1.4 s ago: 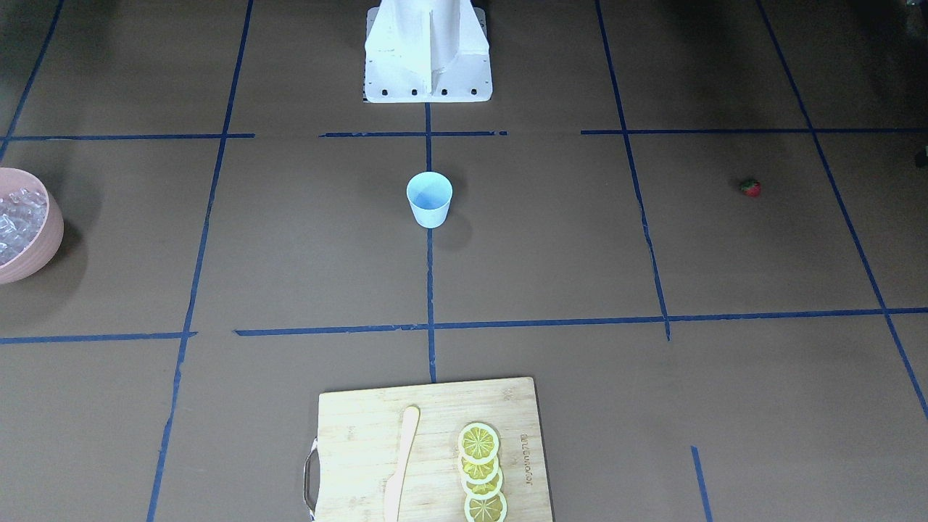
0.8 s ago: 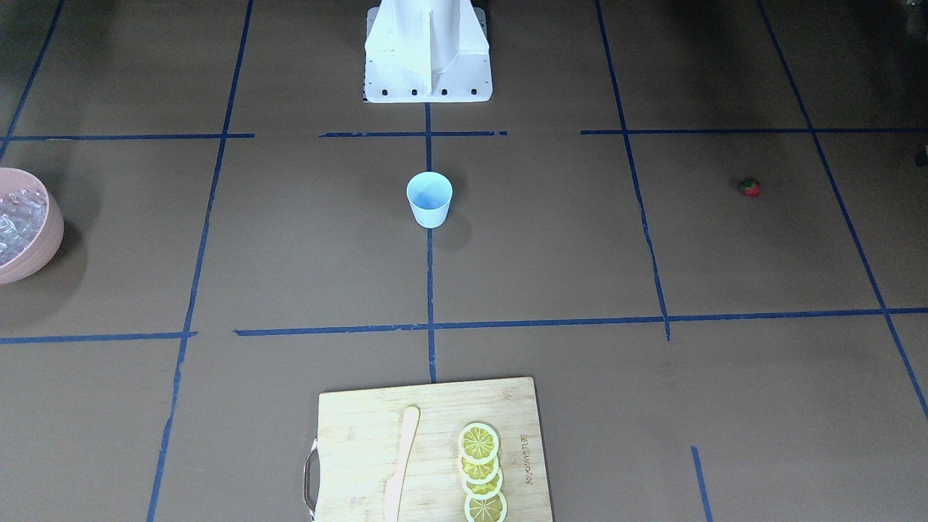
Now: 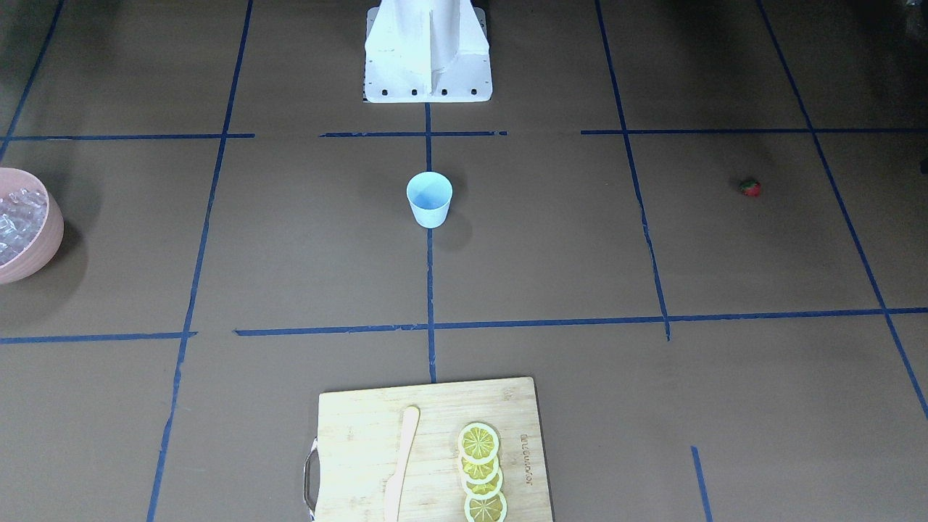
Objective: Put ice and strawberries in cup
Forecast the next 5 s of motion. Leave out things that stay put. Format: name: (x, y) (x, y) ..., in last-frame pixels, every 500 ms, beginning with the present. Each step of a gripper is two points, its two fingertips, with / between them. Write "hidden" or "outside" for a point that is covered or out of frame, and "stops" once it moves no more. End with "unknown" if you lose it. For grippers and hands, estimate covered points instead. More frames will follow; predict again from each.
clear ice cube: hidden hidden hidden hidden hidden hidden hidden hidden hidden (134, 205) (248, 199)
robot's right gripper: outside outside outside (1, 202)/outside (8, 205)/outside outside outside outside (23, 197)/(0, 203) (178, 207)/(157, 213) (299, 188)/(278, 192)

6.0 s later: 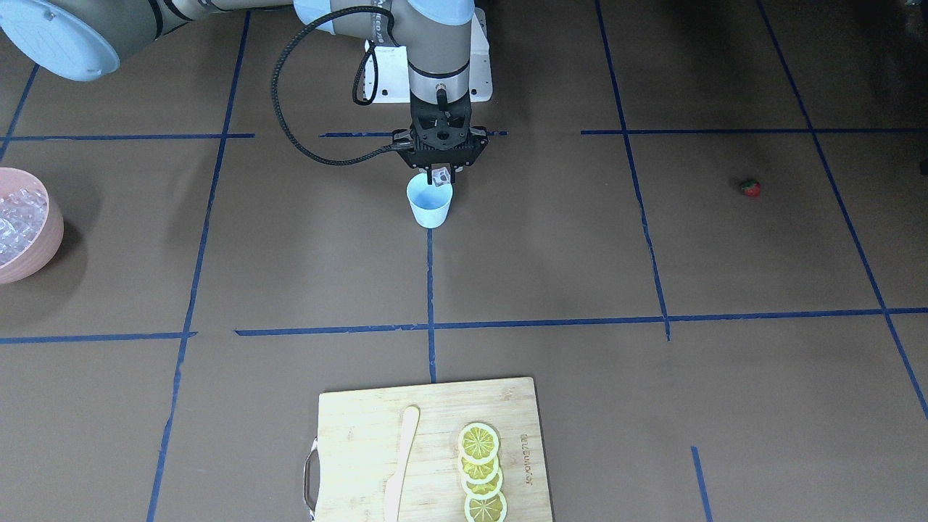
clear ice cube: (439, 177) (435, 187) (431, 198) (429, 203) hidden hidden hidden hidden hidden hidden hidden
robot's right gripper: (451, 179)/(432, 180) (448, 179)/(430, 180) (456, 173)/(420, 175) (467, 164)/(413, 168) (447, 173)/(390, 180) (330, 181)/(268, 195) (168, 194)/(103, 215) (31, 177)/outside outside outside (20, 210)/outside

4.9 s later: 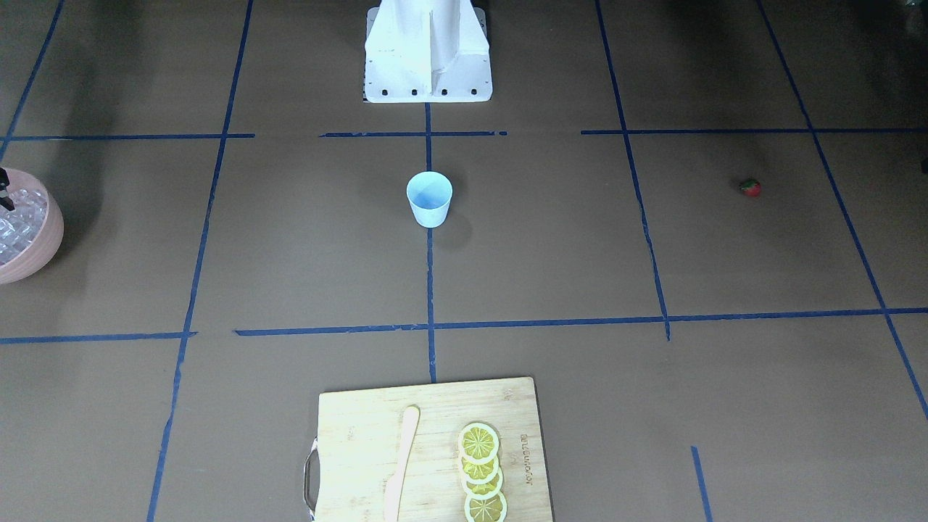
clear ice cube: hidden hidden hidden hidden hidden hidden hidden (20, 207) (161, 203) (302, 199) (383, 193)
robot's right gripper: (12, 209)/outside (29, 211)/outside (29, 214)/outside (33, 215)/outside (25, 223)/(3, 233) (18, 224)/(2, 232) outside (30, 217)/(11, 221) (167, 225)/(149, 229) (324, 205)/(306, 206) (421, 195)/(405, 195)

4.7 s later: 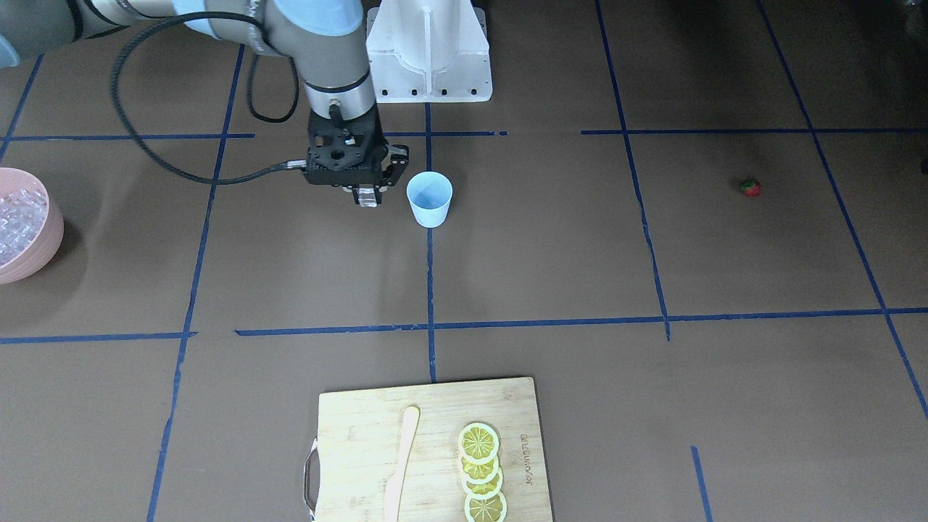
clear ice cube: (367, 197) (398, 190) (428, 183) hidden hidden hidden hidden hidden hidden hidden hidden
robot's right gripper: (377, 200)/(360, 200) (442, 189)/(427, 189) (444, 184)/(429, 184) (448, 182)/(418, 181) (439, 170)/(385, 173) (340, 158)/(283, 171) (192, 173)/(129, 193) (39, 157)/outside outside outside outside

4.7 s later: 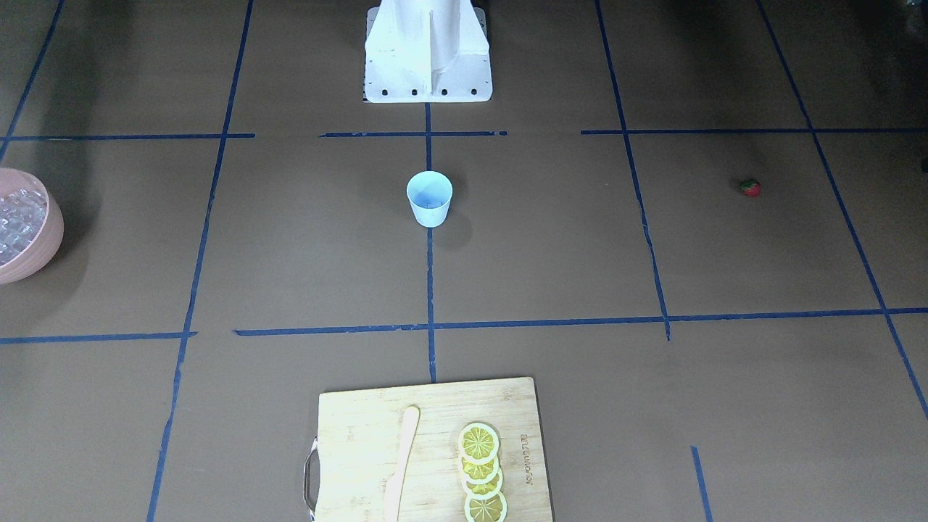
clear ice cube: hidden hidden hidden hidden hidden hidden (27, 198) (179, 191) (330, 184) (426, 180) (428, 183)
robot's right gripper: outside (1, 220)/outside outside outside outside outside (107, 209)/(89, 213) (303, 196)/(287, 199) (409, 178)/(393, 179) (437, 182)/(422, 182) (443, 177)/(418, 179)

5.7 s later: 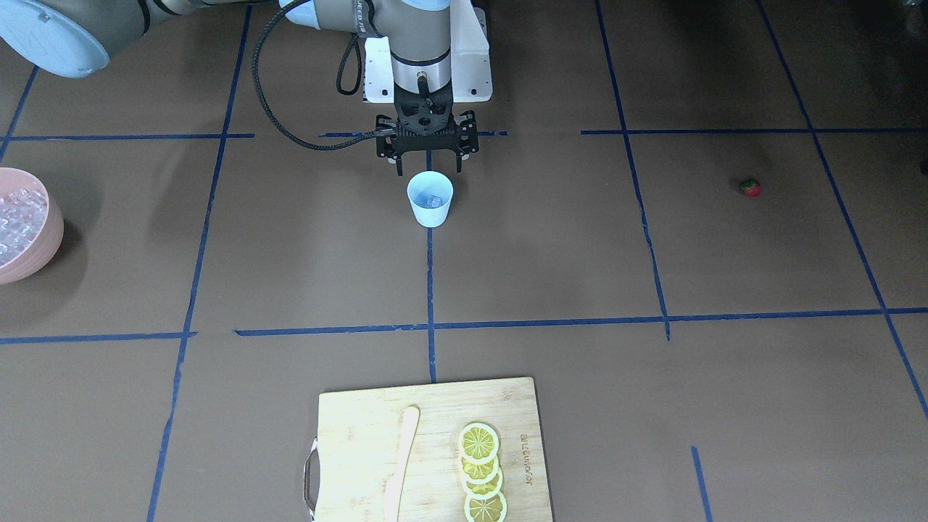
robot's left gripper: outside/(926, 169) outside/(926, 169) outside/(927, 171) outside outside outside outside outside/(926, 174) (907, 193)/(855, 180) (839, 191)/(791, 183) (799, 193)/(753, 187)
robot's right gripper: (457, 169)/(403, 172) (430, 173)/(375, 177) (320, 195)/(260, 206) (124, 197)/(55, 218) outside outside outside outside stops

